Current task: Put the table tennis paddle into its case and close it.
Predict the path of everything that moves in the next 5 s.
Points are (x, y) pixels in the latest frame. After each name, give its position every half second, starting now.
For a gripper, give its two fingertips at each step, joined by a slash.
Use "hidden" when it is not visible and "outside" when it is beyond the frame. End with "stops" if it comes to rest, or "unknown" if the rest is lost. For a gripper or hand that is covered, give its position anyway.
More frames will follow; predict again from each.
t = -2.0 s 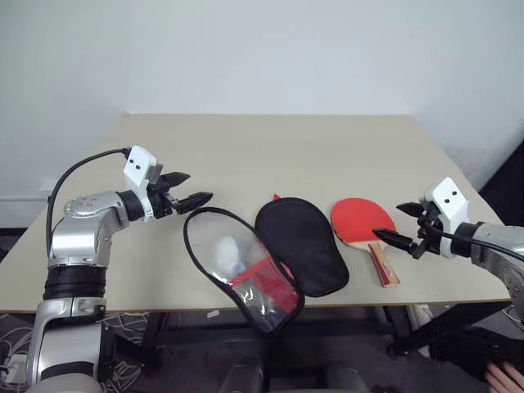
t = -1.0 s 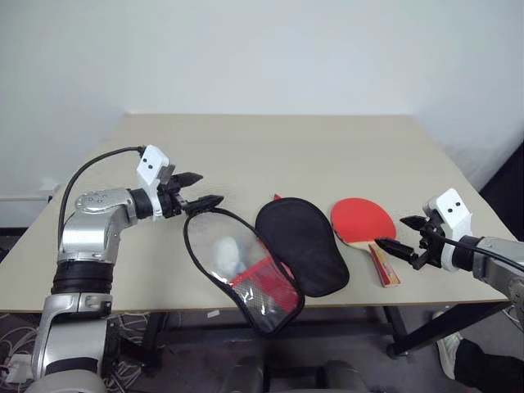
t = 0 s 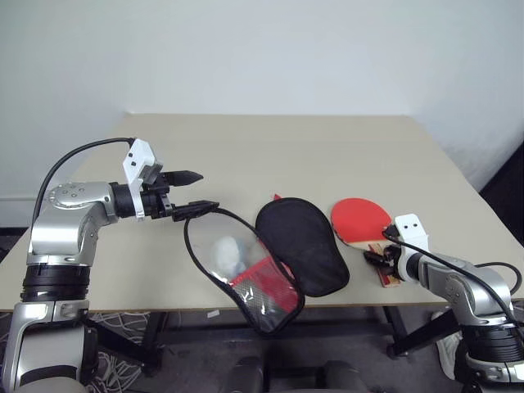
red table tennis paddle: (365, 233) (354, 227) (295, 223) (287, 235) (297, 233) stops
red and black paddle case: (267, 258) (266, 258) (264, 258) (264, 258) (264, 258) (264, 258) (264, 258) (264, 258) (264, 257) (298, 238) (300, 241)
left gripper: (204, 177)/(219, 204) (205, 177)/(221, 204) (207, 180)/(223, 206) (207, 180)/(223, 206) (207, 179)/(223, 205) (201, 182)/(217, 208) (195, 185)/(211, 210) (173, 227)/(175, 230) (189, 246)/(191, 251) (283, 208)/(285, 211) (288, 243)/(295, 250)
right gripper: (385, 242)/(363, 254) (373, 243)/(363, 250) (321, 244)/(312, 251) (309, 257)/(300, 264) (321, 255)/(311, 262) (333, 232)/(317, 246) (345, 210)/(322, 229) (400, 184)/(382, 212) (389, 193)/(373, 222) (387, 189)/(370, 216) (386, 191)/(369, 217)

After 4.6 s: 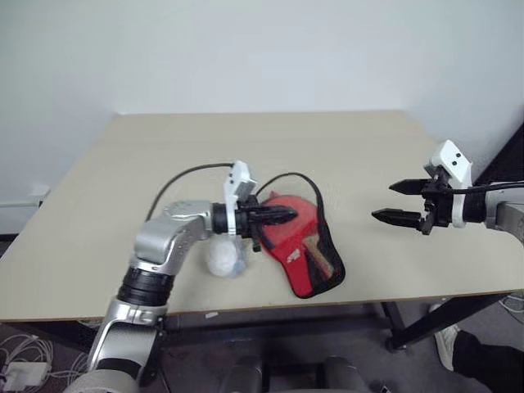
red table tennis paddle: (296, 232) (296, 232) (296, 232) (296, 232) (296, 232) (299, 231) (305, 230) (302, 232) (304, 252) (302, 263) (301, 264)
red and black paddle case: (300, 241) (300, 242) (300, 242) (300, 242) (300, 242) (304, 242) (309, 242) (305, 243) (305, 265) (303, 278) (302, 279)
blue and white plush zipper charm: (225, 257) (227, 255) (228, 254) (230, 254) (231, 253) (235, 252) (241, 250) (236, 251) (236, 254) (232, 254) (230, 253)
left gripper: (296, 212)/(297, 215) (286, 251)/(294, 259) (281, 282)/(294, 292) (299, 284)/(304, 289) (305, 284)/(309, 288) (310, 281)/(313, 285) (322, 274)/(325, 278) (303, 278)/(305, 281) (295, 306)/(296, 309) (290, 320)/(291, 323) (292, 320)/(294, 324)
right gripper: (389, 188)/(372, 214) (385, 192)/(368, 218) (382, 196)/(365, 222) (380, 198)/(362, 224) (376, 200)/(357, 225) (377, 199)/(357, 224) (375, 197)/(355, 222) (372, 196)/(352, 221) (371, 196)/(351, 222) (369, 198)/(350, 223) (368, 199)/(348, 224)

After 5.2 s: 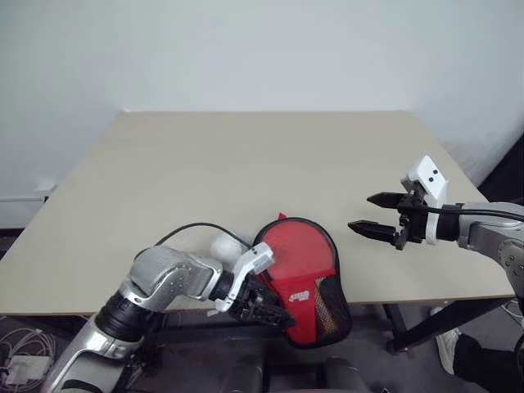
blue and white plush zipper charm: (230, 252) (229, 250) (231, 240) (235, 230) (239, 227) (239, 227) (238, 228) (236, 228) (231, 230) stops
left gripper: (294, 320)/(296, 324) (274, 287)/(279, 313) (250, 261)/(258, 288) (255, 244)/(263, 269) (272, 250)/(276, 264) (297, 255)/(298, 260) (306, 264)/(307, 268) (304, 272)/(305, 275) (300, 273)/(301, 276) stops
right gripper: (367, 199)/(347, 224) (361, 197)/(342, 222) (357, 196)/(339, 223) (357, 196)/(339, 222) (356, 195)/(339, 222) (358, 188)/(340, 215) (323, 179)/(308, 205) (267, 181)/(253, 206) (250, 202)/(239, 224) (246, 210)/(234, 233) (239, 218)/(236, 223)

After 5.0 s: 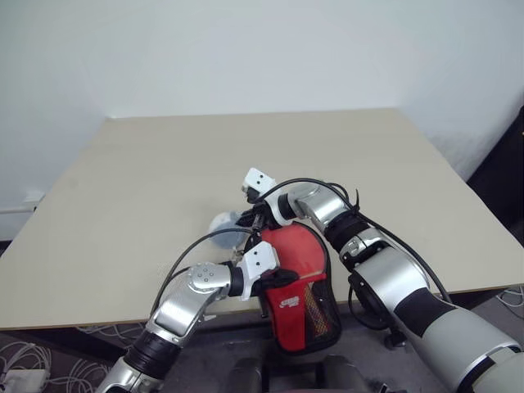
red and black paddle case: (294, 285) (294, 285) (294, 285) (294, 285) (294, 284) (294, 284) (295, 283) (297, 282) (300, 282) stops
blue and white plush zipper charm: (228, 230) (228, 229) (236, 223) (240, 217) (243, 209) (263, 200) (291, 193) (316, 195) (339, 207) (359, 222) (374, 246)
left gripper: (298, 274)/(299, 278) (298, 275)/(299, 278) (300, 272)/(301, 275) (299, 266)/(299, 269) (295, 257)/(296, 260) (295, 255)/(296, 259) (296, 255)/(297, 258) (296, 252)/(297, 255) (296, 250)/(297, 253) stops
right gripper: (239, 218)/(236, 223) (240, 217)/(237, 222) (246, 205)/(243, 210) (248, 196)/(246, 200) (248, 190)/(246, 193) (269, 183)/(266, 187) (297, 178)/(294, 181) (326, 181)/(324, 184) (354, 195)/(352, 198) (376, 214)/(374, 217) (393, 245)/(391, 250)

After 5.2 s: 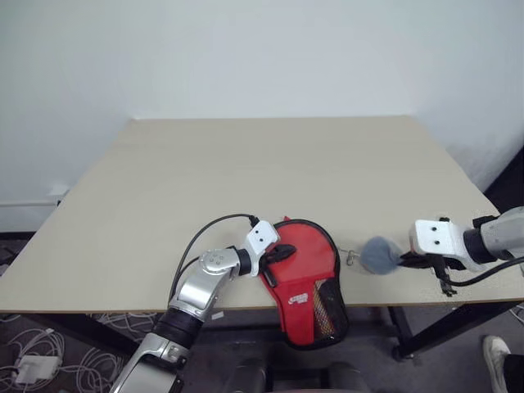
red table tennis paddle: (304, 267) (303, 268) (302, 270) (300, 272) (300, 272) (300, 272) (300, 272) (300, 272) (305, 273) (308, 274) (311, 276)
red and black paddle case: (305, 282) (304, 283) (302, 285) (300, 287) (300, 287) (300, 287) (300, 287) (300, 287) (304, 289) (307, 290) (310, 292)
blue and white plush zipper charm: (380, 255) (380, 260) (373, 257) (366, 254) (366, 254) (364, 257) (364, 262) (374, 290) (379, 299) (389, 312) (400, 326)
left gripper: (296, 247)/(296, 251) (295, 246)/(295, 249) (293, 245)/(294, 249) (292, 245)/(293, 248) (292, 245)/(293, 248) (291, 245)/(292, 248) (291, 246)/(292, 249) (292, 246)/(293, 249) (296, 244)/(297, 248) (301, 243)/(302, 247) (305, 242)/(306, 245)
right gripper: (400, 258)/(398, 263) (405, 258)/(403, 268) (404, 248)/(404, 265) (404, 238)/(404, 261) (369, 228)/(367, 248) (365, 239)/(363, 259) (367, 255)/(364, 264) (382, 290)/(380, 300) (388, 298)/(387, 309) (401, 313)/(400, 325) (416, 329)/(415, 342)

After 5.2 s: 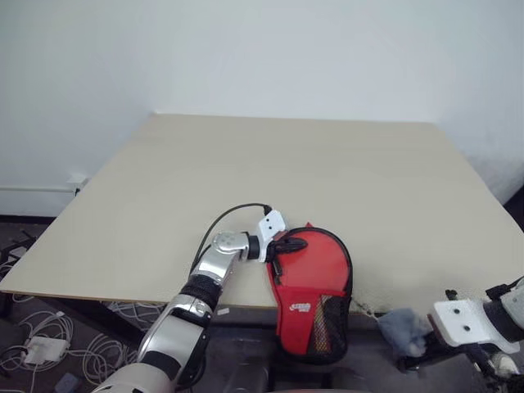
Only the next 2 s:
blue and white plush zipper charm: (404, 332) (407, 344) (408, 352) hidden (341, 337)
left gripper: (307, 242)/(308, 245) (308, 241)/(309, 245) (307, 240)/(307, 244) (298, 237)/(299, 241) (273, 220)/(274, 223)
right gripper: (423, 336)/(421, 349) (426, 348)/(424, 361) (418, 347)/(415, 366) (391, 286)/(385, 319) (366, 203)/(352, 234)

